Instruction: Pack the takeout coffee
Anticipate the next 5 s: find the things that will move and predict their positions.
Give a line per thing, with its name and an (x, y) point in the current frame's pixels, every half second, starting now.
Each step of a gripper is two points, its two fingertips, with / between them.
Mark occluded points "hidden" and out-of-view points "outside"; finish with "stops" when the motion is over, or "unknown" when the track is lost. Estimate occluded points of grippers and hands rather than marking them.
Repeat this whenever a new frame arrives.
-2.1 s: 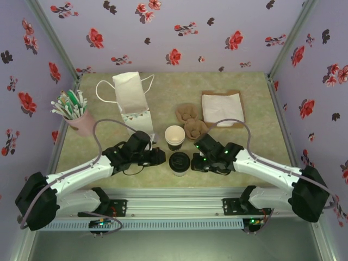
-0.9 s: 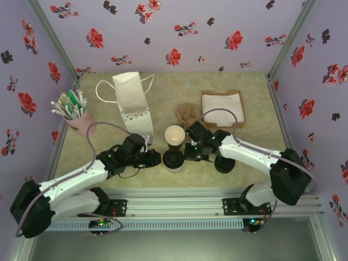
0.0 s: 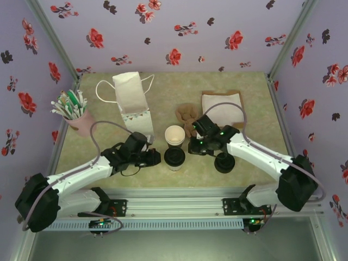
robot's left gripper: (160, 159)/(161, 159) (166, 162)/(166, 162) (171, 166)/(171, 166) (166, 158)/(167, 158) (171, 154)/(171, 154) (171, 156)/(171, 156) (171, 157)/(171, 157) stops
robot's right gripper: (191, 150)/(193, 150) (196, 153)/(199, 153) (198, 153)/(200, 153) (197, 156)/(197, 156) (194, 157)/(194, 157) (192, 158)/(192, 158) (191, 158)/(192, 158) (191, 158)/(191, 158) (191, 160)/(191, 160) (189, 162)/(189, 163) (188, 162)/(189, 162)

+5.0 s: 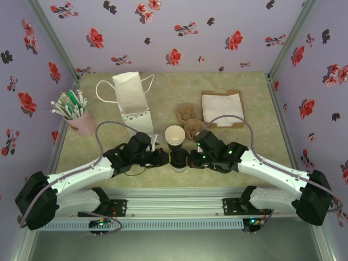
robot's left gripper: (171, 159)/(171, 159) (171, 160)/(171, 160) (171, 160)/(171, 160) (171, 160)/(171, 160) (166, 158)/(169, 158) (150, 150)/(162, 150) (138, 151)/(154, 152) (139, 150)/(157, 152) (116, 122)/(135, 125) (108, 104)/(124, 103) (117, 104)/(123, 103)
robot's right gripper: (188, 162)/(189, 162) (187, 160)/(188, 160) (180, 157)/(180, 157) (179, 158)/(180, 158) (180, 155)/(184, 155) (184, 149)/(198, 149) (196, 147)/(215, 147) (195, 139)/(214, 139) (191, 136)/(210, 134) (194, 138)/(211, 137) (194, 141)/(211, 139)

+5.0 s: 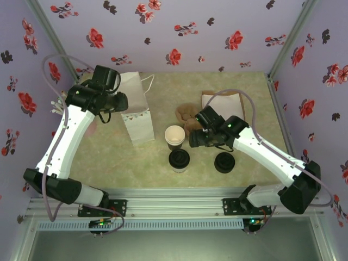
white paper bag with handles: (134, 108) (134, 108) (134, 108) (134, 108) (134, 108) (137, 109) (141, 113) stops
robot's left gripper: (117, 104)/(123, 103) (115, 105)/(119, 104) (113, 108)/(118, 106) (110, 107)/(118, 103) (117, 107)/(119, 106) (125, 110)/(125, 110) (132, 114)/(132, 114) (131, 118)/(143, 112) (107, 122)/(128, 116) (106, 147)/(127, 143) (106, 145)/(127, 141)
robot's right gripper: (194, 141)/(211, 139) (196, 142)/(213, 141) (198, 143)/(214, 142) (197, 143)/(214, 142) (198, 143)/(215, 142) (199, 144)/(216, 143) (200, 145)/(216, 144) (200, 145)/(216, 144) (197, 138)/(213, 138) (191, 122)/(204, 121) (187, 120)/(197, 119)

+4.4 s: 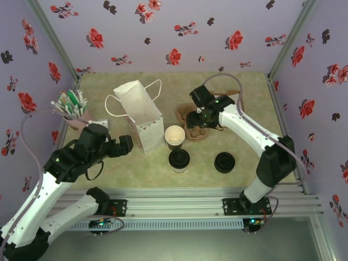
brown pulp cup carrier: (191, 121) (191, 121) (191, 121) (191, 121) (192, 121) (193, 120) (194, 118) (198, 116) (204, 115) (211, 118) (212, 120)
robot's left gripper: (107, 143)/(129, 139) (106, 146)/(127, 142) (108, 144)/(129, 140) (109, 142)/(130, 138) (109, 142)/(130, 137) (109, 142)/(130, 137) (109, 142)/(130, 137) (100, 134)/(122, 130) (89, 104)/(113, 98) (94, 69)/(106, 61) (111, 86)/(116, 83)
robot's right gripper: (191, 124)/(205, 124) (187, 120)/(198, 119) (187, 120)/(196, 119) (188, 123)/(196, 121) (188, 122)/(196, 121) (189, 122)/(195, 121) (189, 120)/(196, 118) (192, 113)/(199, 112) (200, 116)/(208, 115) (207, 120)/(215, 119) (208, 121)/(216, 120)

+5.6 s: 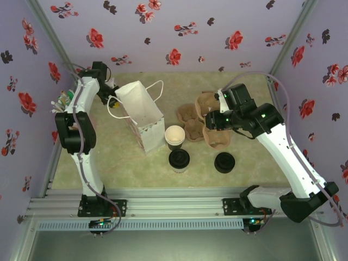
white paper bag with handles: (141, 116) (142, 120) (141, 125) (143, 129) (144, 133) (145, 136) (145, 137) stops
brown pulp cup carrier: (213, 120) (212, 121) (211, 121) (207, 120) (204, 120) (182, 116) (157, 112) (145, 109) (144, 114) (144, 118) (145, 122)
robot's left gripper: (121, 105)/(125, 102) (123, 108)/(127, 106) (118, 110)/(122, 107) (123, 117)/(127, 114) (122, 123)/(126, 120) (123, 127)/(127, 124) (118, 128)/(127, 120) (110, 126)/(122, 113) (105, 124)/(117, 111) (101, 125)/(113, 112) (101, 126)/(113, 113)
robot's right gripper: (208, 121)/(216, 121) (208, 121)/(216, 121) (207, 122)/(215, 121) (207, 122)/(215, 121) (203, 121)/(211, 120) (178, 118)/(185, 116) (151, 112)/(158, 110) (138, 111)/(145, 109) (137, 117)/(143, 115) (138, 121)/(145, 119) (141, 124)/(148, 121)

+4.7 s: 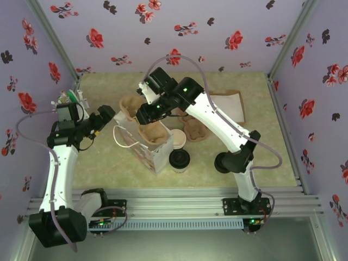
brown pulp cup carrier: (144, 120) (146, 123) (146, 124) (146, 126) (146, 127) stops
robot's left gripper: (101, 126)/(113, 112) (101, 126)/(113, 113) (101, 127)/(113, 113) (101, 128)/(112, 114) (101, 127)/(112, 114) (101, 127)/(112, 114) (99, 127)/(111, 114) (102, 122)/(114, 114) (109, 123)/(120, 116) (104, 123)/(116, 115) (105, 121)/(117, 113)
robot's right gripper: (140, 122)/(146, 119) (142, 125)/(149, 122) (142, 127)/(149, 123) (142, 127)/(149, 123) (141, 130)/(148, 126) (141, 131)/(148, 127) (142, 131)/(148, 126) (142, 130)/(148, 126) (142, 130)/(148, 126) (142, 130)/(148, 126) (140, 133)/(146, 128)

